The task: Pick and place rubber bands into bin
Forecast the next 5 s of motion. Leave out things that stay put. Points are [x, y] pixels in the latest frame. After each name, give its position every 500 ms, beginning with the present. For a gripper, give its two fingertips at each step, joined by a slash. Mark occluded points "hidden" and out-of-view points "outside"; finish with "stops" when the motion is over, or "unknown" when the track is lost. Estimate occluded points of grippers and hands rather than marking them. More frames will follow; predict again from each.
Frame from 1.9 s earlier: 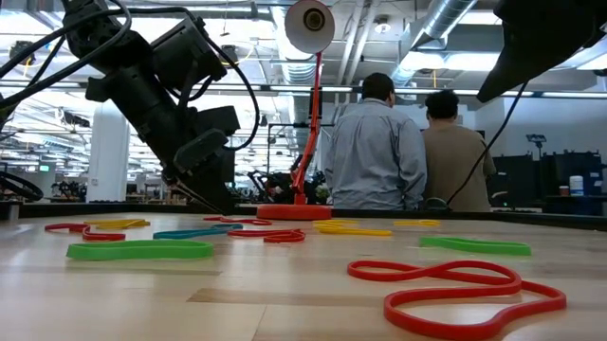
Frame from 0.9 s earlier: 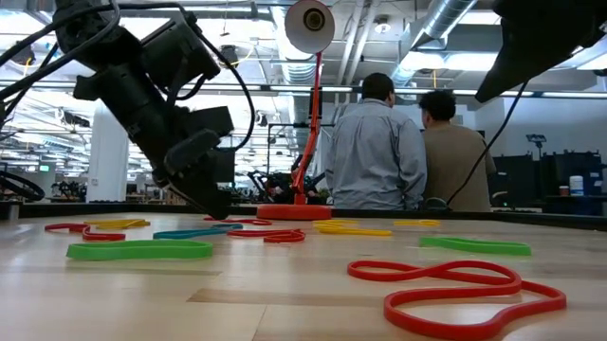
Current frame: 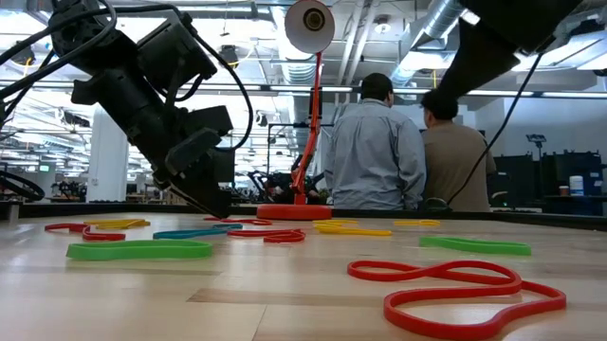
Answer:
blue rubber band: [197, 231] [200, 231] [204, 230] [208, 222] [219, 203] [254, 147] [255, 143] [264, 146] [265, 154] [289, 168] [362, 106]
robot's left gripper: [223, 216]/[227, 216] [223, 241]/[227, 242] [226, 236]/[226, 236] [242, 186]/[242, 186] [263, 153]/[263, 153] [269, 82]/[269, 82] [270, 77]/[270, 77] [270, 75]/[270, 75] [268, 81]/[268, 81] [259, 107]/[259, 103] [257, 111]/[258, 106]
robot's right gripper: [434, 107]/[438, 106] [434, 114]/[438, 112] [424, 116]/[429, 115] [394, 130]/[402, 131] [376, 136]/[385, 138] [286, 84]/[293, 91] [277, 84]/[287, 96] [254, 101]/[262, 109] [259, 105]/[259, 105] [281, 130]/[281, 130] [395, 53]/[395, 53]

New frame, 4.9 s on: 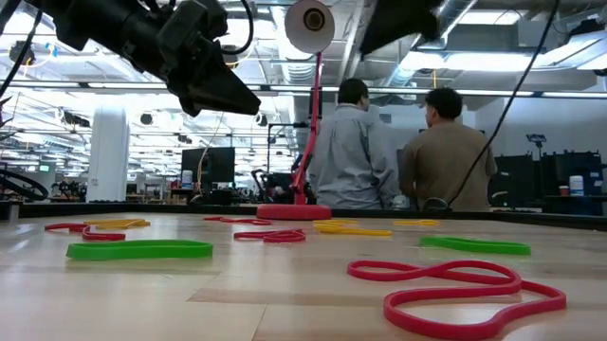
robot's right gripper: [361, 54]/[361, 54] outside outside outside outside outside outside outside outside outside outside

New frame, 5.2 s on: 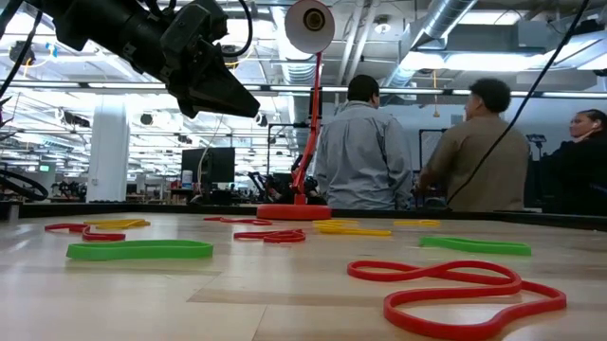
robot's left gripper: [256, 112]/[258, 108] [256, 112]/[258, 108] [256, 113]/[257, 109] [256, 113]/[257, 109] [248, 123]/[248, 119] [184, 141]/[176, 130] [26, 168]/[4, 153] outside outside outside outside
robot's right gripper: outside outside outside outside outside outside outside outside [450, 59]/[454, 60] [412, 84]/[418, 82] [401, 107]/[407, 107]

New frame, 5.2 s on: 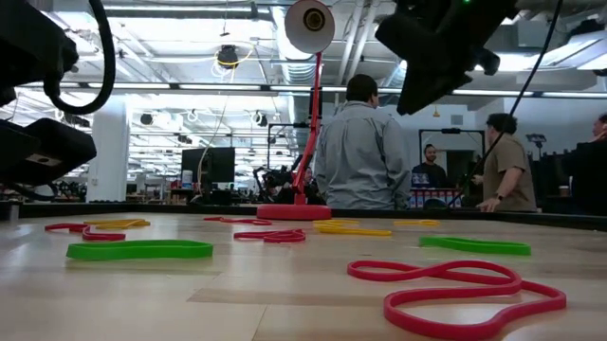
blue rubber band: hidden hidden [76, 180] [136, 166] [196, 152] [228, 149] [234, 150] [243, 158] [285, 174] hidden hidden
robot's left gripper: outside outside [134, 125]/[134, 125] [214, 72]/[214, 72] [228, 85]/[228, 85] [246, 72]/[246, 72] [250, 77]/[250, 77] [250, 77]/[250, 77] [232, 97]/[232, 101] [159, 95]/[157, 99] [136, 67]/[135, 69]
robot's right gripper: [400, 114]/[407, 114] [402, 126]/[409, 127] [391, 132]/[397, 131] [313, 167]/[317, 166] [253, 86]/[257, 90] [252, 84]/[256, 88] [251, 82]/[255, 87] [260, 96]/[260, 96] [299, 127]/[300, 127] [492, 55]/[492, 55] outside

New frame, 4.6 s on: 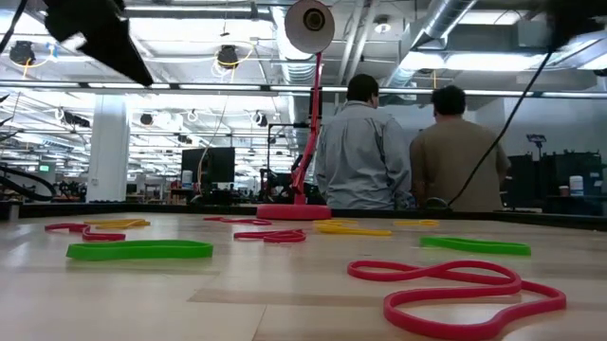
robot's left gripper: [150, 81]/[151, 85] [135, 67]/[133, 69] [146, 63]/[145, 66] [138, 65]/[136, 71] [137, 45]/[138, 48] [154, 65]/[156, 66] [225, 121]/[225, 122] [250, 208]/[250, 211] [254, 218]/[254, 222] [248, 201]/[247, 203] [245, 226]/[244, 229]
robot's right gripper: [553, 51]/[553, 51] outside outside outside outside [482, 18]/[484, 21] outside/[447, 2] [398, 15]/[395, 24] [391, 138]/[390, 143] [336, 152]/[337, 155] [319, 185]/[322, 188]

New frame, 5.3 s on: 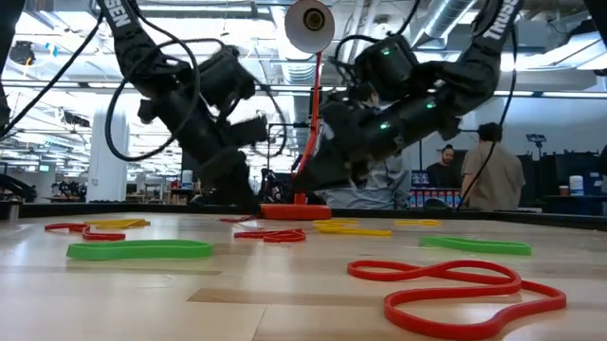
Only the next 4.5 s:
red rubber band: [249, 216] [263, 208] [262, 206] [260, 204] [262, 202] hidden hidden hidden hidden hidden
robot's left gripper: [262, 218]/[262, 218] [285, 197]/[285, 197] [281, 190]/[281, 190] [271, 199]/[271, 199] [268, 196]/[269, 198] [251, 196]/[254, 203] [239, 204]/[242, 212] [237, 206]/[240, 213] [237, 206]/[241, 213] [258, 211]/[258, 212]
robot's right gripper: [292, 186]/[294, 189] [282, 198]/[285, 200] [285, 204]/[288, 205] [286, 204]/[286, 204] [288, 205]/[289, 205] [318, 145]/[318, 145] [575, 40]/[575, 40] outside outside [576, 53]/[576, 62]

